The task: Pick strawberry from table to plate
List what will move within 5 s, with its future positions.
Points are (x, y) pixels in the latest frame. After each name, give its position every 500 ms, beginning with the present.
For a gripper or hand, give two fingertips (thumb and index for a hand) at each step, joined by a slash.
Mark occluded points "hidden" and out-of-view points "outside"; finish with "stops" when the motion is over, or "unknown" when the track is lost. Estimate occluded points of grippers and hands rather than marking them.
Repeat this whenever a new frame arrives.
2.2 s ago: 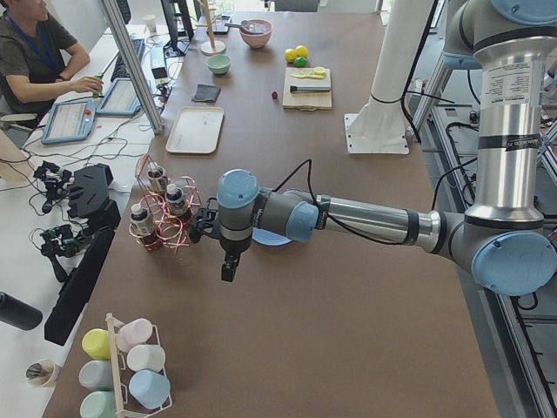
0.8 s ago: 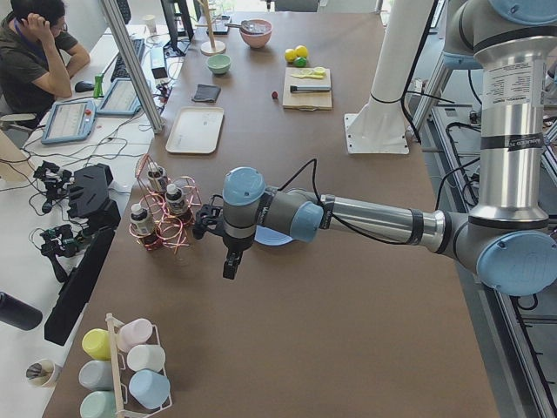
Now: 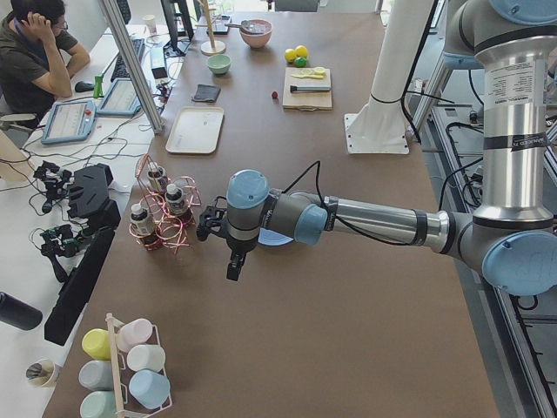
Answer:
blue plate: (272, 226) (272, 226) (272, 226) (272, 226) (272, 226) (272, 226) (272, 226) (272, 225) (271, 224) (272, 203) (275, 168)
human hand on the left: (35, 24)/(28, 14) (34, 24)/(28, 14) (34, 24)/(28, 13) (34, 25)/(28, 13) (38, 27)/(33, 16) (55, 42)/(55, 36) (72, 57)/(77, 56) (87, 69)/(95, 72) (94, 74)/(102, 78) stops
robot's left gripper: (234, 277)/(244, 249) (236, 279)/(245, 251) (241, 269)/(249, 243) (253, 251)/(258, 225) (262, 246)/(265, 224) (267, 250)/(270, 231) (266, 252)/(269, 235) (265, 253)/(268, 238) (266, 248)/(267, 245) (265, 234)/(266, 232) (257, 188)/(257, 187)

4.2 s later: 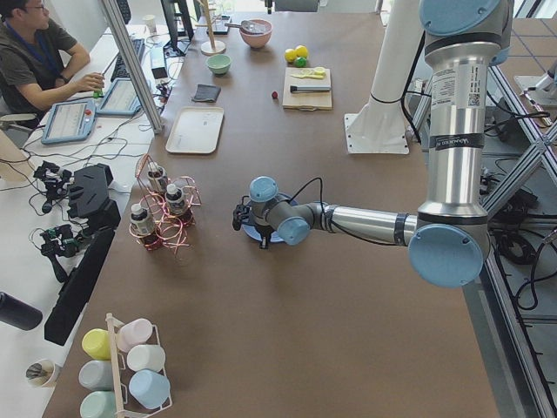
blue plate: (271, 223) (273, 188) (276, 154) (278, 126) stops
robot's left gripper: (267, 245)/(267, 243) (262, 218)/(262, 217) (262, 166)/(263, 165) (278, 145)/(278, 144) (278, 148)/(278, 147) (273, 153)/(273, 141) (267, 151)/(266, 136) (264, 151)/(264, 136) (265, 151)/(264, 135) (260, 150)/(259, 134) (247, 180)/(249, 162)
robot's right gripper: (269, 17)/(266, 11) (269, 17)/(266, 11) (269, 18)/(266, 11) (269, 22)/(266, 15) (267, 36)/(265, 29) (269, 64)/(269, 58) (273, 88)/(273, 81) (274, 98)/(274, 91) (274, 99)/(273, 95) (271, 98)/(271, 95) (274, 106)/(275, 103)

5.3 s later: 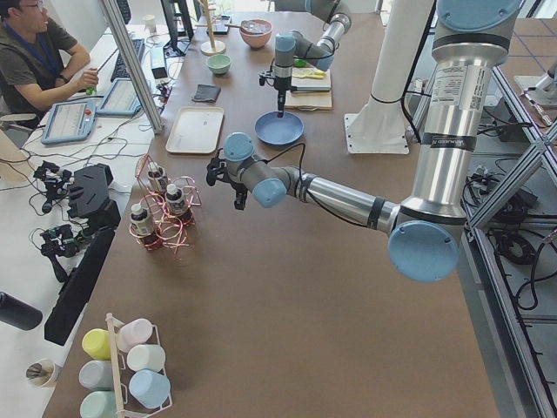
red strawberry: (280, 115) (280, 123) stops
human hand on the right: outside outside (46, 85)/(44, 90) (44, 57)/(42, 56) (41, 29)/(40, 21) (42, 57)/(42, 61) outside outside outside outside outside
robot's left gripper: (242, 205)/(246, 187) (240, 225)/(245, 206) (244, 230)/(249, 211) (245, 230)/(249, 210) (240, 230)/(245, 210) (231, 246)/(239, 225) (232, 257)/(241, 231) (241, 276)/(247, 247) (248, 291)/(252, 261) (246, 293)/(251, 262) (246, 297)/(251, 267)
robot's right gripper: (278, 117)/(279, 114) (279, 127)/(279, 123) (278, 131)/(278, 127) (276, 126)/(277, 117) (266, 78)/(267, 70) (264, 42)/(262, 35) (269, 18)/(265, 12) (271, 12)/(268, 6) stops

